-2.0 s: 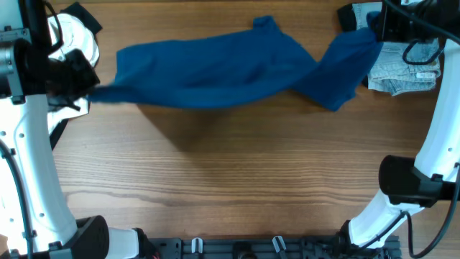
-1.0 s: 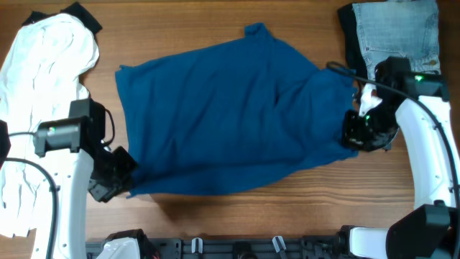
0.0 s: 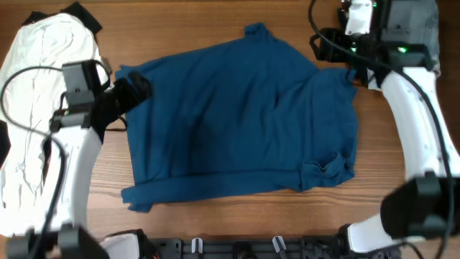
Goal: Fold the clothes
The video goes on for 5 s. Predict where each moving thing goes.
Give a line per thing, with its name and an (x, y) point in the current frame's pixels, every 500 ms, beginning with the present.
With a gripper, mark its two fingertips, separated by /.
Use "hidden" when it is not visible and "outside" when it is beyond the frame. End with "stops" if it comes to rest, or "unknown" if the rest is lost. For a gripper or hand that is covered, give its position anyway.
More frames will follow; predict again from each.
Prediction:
blue shirt: (236, 122) (236, 122) (236, 122) (236, 122) (235, 125) (234, 127) (234, 127) (235, 126) (238, 117) (239, 111) (237, 117)
robot's left gripper: (120, 101)/(147, 83) (139, 95)/(166, 82) (139, 102)/(166, 89) (139, 108)/(166, 95) (139, 110)/(166, 96) stops
robot's right gripper: (312, 40)/(338, 41) (313, 45)/(337, 44) (294, 51)/(312, 50) (298, 56)/(302, 56) (282, 54)/(282, 54) (260, 78)/(278, 73) (263, 65)/(280, 63) (262, 68)/(272, 67) outside (281, 8)/(282, 8) (255, 66)/(255, 66)

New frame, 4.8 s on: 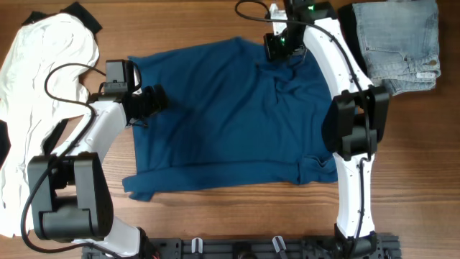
blue shirt: (237, 116) (237, 119) (237, 120) (237, 120) (237, 120) (243, 106) (247, 91) (249, 83) (250, 74) stops
robot's left gripper: (139, 113)/(166, 99) (139, 113)/(166, 99) (139, 112)/(167, 98) (139, 113)/(167, 98) (139, 113)/(167, 98) (139, 113)/(167, 98) (139, 113)/(167, 98) (139, 122)/(166, 108) (146, 129)/(166, 122) (139, 114)/(164, 109) (156, 120)/(174, 124)
robot's right gripper: (268, 57)/(268, 57) (236, 93)/(244, 91) (258, 64)/(278, 61) (252, 97)/(265, 86) (251, 94)/(252, 94) (257, 31)/(258, 31) outside (303, 1)/(339, 4) (304, 18)/(341, 22) (305, 34)/(340, 37) (305, 33)/(340, 37)

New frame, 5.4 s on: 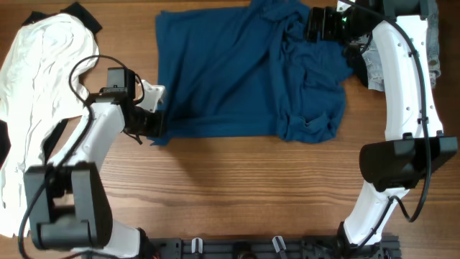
blue shirt: (250, 74) (236, 79) (228, 81) (226, 83) (223, 89) (221, 95) (221, 101) (220, 109) (218, 114) stops
robot's left gripper: (165, 128)/(165, 128) (125, 112)/(125, 112) (101, 118)/(101, 118) (101, 122)/(101, 122) (111, 144)/(111, 144) (116, 161)/(116, 161) (107, 163)/(107, 163) (96, 180)/(106, 170) (104, 160)/(122, 146) (112, 128)/(137, 111) (100, 122)/(132, 100)
robot's right gripper: (305, 35)/(340, 39) (304, 79)/(336, 84) (281, 123)/(305, 122) (288, 136)/(289, 135) (296, 138)/(296, 138) (298, 169)/(298, 169) (326, 167)/(326, 167) (328, 177)/(330, 179) (302, 88)/(334, 95) (281, 40)/(314, 37) (267, 53)/(299, 47)

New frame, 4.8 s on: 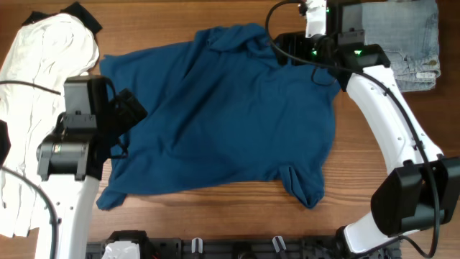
robot's left gripper: (103, 122)/(133, 101) (101, 115)/(133, 94) (115, 97)/(148, 82) (124, 100)/(154, 86) (123, 98)/(155, 84) (123, 100)/(155, 87) (123, 101)/(155, 87) (124, 101)/(154, 87) (124, 101)/(154, 87) (116, 109)/(149, 94) (142, 107)/(178, 101)
robot's right gripper: (272, 45)/(304, 39) (276, 50)/(311, 42) (231, 57)/(267, 37) (247, 36)/(276, 30) (260, 2)/outside (243, 33)/(261, 27) (253, 33)/(254, 33) (275, 2)/(275, 2) (253, 24)/(285, 24) (247, 36)/(285, 29) (250, 4)/outside

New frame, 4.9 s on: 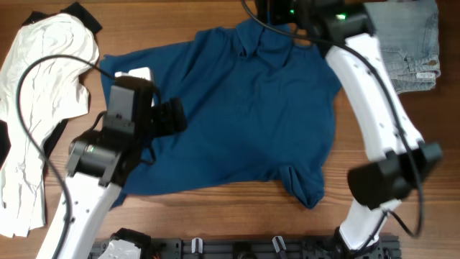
robot's left gripper: (142, 111)/(178, 105) (127, 74)/(161, 62) (103, 41)/(135, 35) (97, 51)/(126, 48) (108, 56)/(129, 53) (116, 55)/(121, 53) (118, 63)/(118, 63) (122, 60)/(122, 60) (120, 61)/(121, 61) (116, 61)/(117, 61) (106, 54)/(106, 54)
robot's right gripper: (255, 0)/outside (237, 10)/(267, 4) (239, 20)/(268, 12) (239, 20)/(269, 12) (239, 21)/(268, 12) (241, 17)/(270, 8) outside (262, 21)/(287, 16) (270, 25)/(280, 24) (287, 15)/(288, 15) (292, 2)/outside

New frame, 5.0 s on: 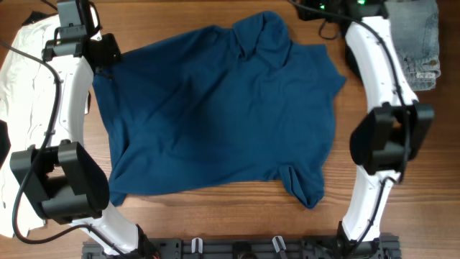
blue shirt: (218, 112) (218, 112) (218, 112) (218, 112) (218, 112) (223, 117) (221, 128) (220, 134) stops
robot's left gripper: (106, 54)/(106, 54) (110, 55)/(110, 55) (110, 56)/(110, 56) (110, 56)/(110, 56) (111, 62)/(111, 62) (108, 76)/(108, 76) (90, 87)/(90, 87) stops
robot's right gripper: (292, 2)/outside (278, 19)/(286, 18) (275, 22)/(284, 21) (278, 27)/(281, 27) (287, 38)/(287, 38) (318, 38)/(318, 38) (336, 59)/(337, 59) (337, 68)/(338, 68) (316, 46)/(331, 47) (250, 69)/(268, 64) (247, 82)/(262, 77)

